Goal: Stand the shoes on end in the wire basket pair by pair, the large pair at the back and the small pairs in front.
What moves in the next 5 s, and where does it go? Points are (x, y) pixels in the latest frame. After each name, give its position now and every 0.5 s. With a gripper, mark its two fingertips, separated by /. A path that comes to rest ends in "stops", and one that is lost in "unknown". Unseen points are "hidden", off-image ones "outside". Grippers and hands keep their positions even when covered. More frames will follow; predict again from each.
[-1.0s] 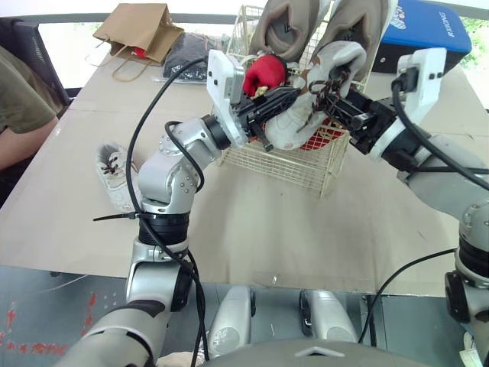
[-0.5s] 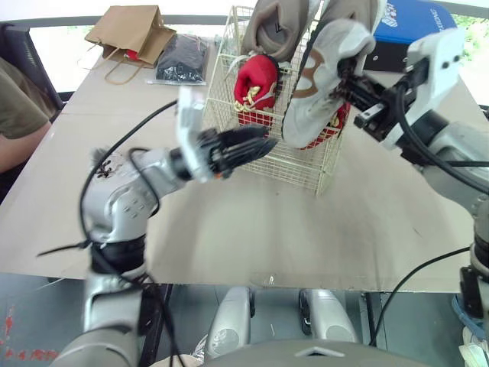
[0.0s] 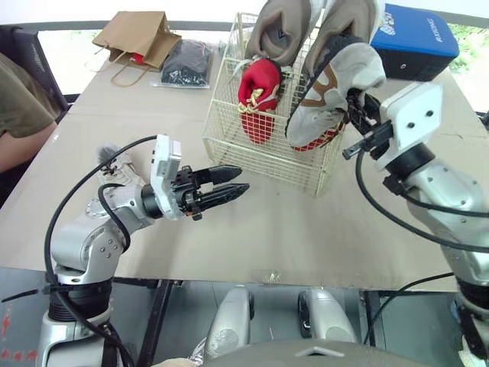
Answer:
white sneaker with brown trim: (332, 92) (316, 103) (315, 104) (315, 105) (310, 102) (300, 92) (315, 95) (321, 96) (327, 98) (321, 103) (313, 106)
white sneaker with brown laces: (120, 180) (115, 184) (111, 185) (107, 186) stops
left gripper: (250, 186)/(242, 170) (251, 186)/(244, 169) (251, 185)/(243, 168) (251, 183)/(243, 167) (251, 181)/(242, 165) (249, 178)/(241, 162) (251, 178)/(243, 161) (251, 177)/(244, 161) (252, 176)/(244, 160) (253, 174)/(245, 159) (259, 166)/(250, 152)
right gripper: (345, 107)/(353, 93) (326, 115)/(338, 102) (326, 119)/(337, 107) (326, 124)/(336, 111) (321, 119)/(329, 106) (309, 100)/(316, 86) (327, 109)/(336, 94) (334, 114)/(344, 98) (341, 118)/(351, 102) (334, 123)/(345, 107) (322, 123)/(335, 109)

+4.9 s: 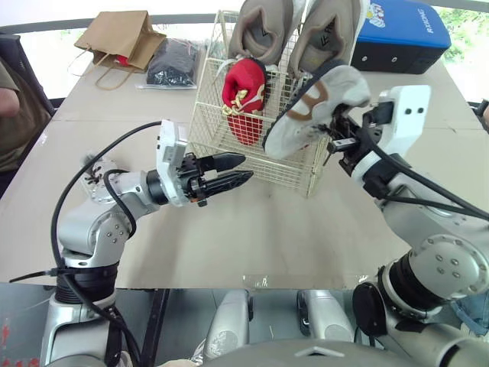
white sneaker with brown trim: (314, 108) (307, 101) (297, 106) (305, 103) (308, 104) (299, 114) (301, 128) (299, 138) (293, 138) (299, 139) (303, 139)
white sneaker with brown laces: (105, 187) (105, 187) (105, 187) (105, 187) (105, 187) (105, 187) (105, 187) (105, 187) (105, 187) (113, 183) (151, 149)
left gripper: (254, 173)/(246, 158) (278, 140)/(267, 128) (293, 139)/(279, 127) (276, 149)/(265, 137) (252, 163)/(244, 149) (260, 165)/(252, 150) (270, 170)/(262, 154) (262, 175)/(254, 160) (181, 156)/(170, 152) (110, 176)/(101, 174) (136, 152)/(128, 149)
right gripper: (325, 126)/(336, 112) (312, 112)/(329, 97) (307, 112)/(332, 100) (315, 112)/(324, 98) (318, 116)/(327, 101) (307, 125)/(315, 112) (307, 141)/(315, 131) (307, 165)/(328, 147) (318, 195)/(338, 136) (303, 197)/(314, 128) (306, 194)/(320, 128)

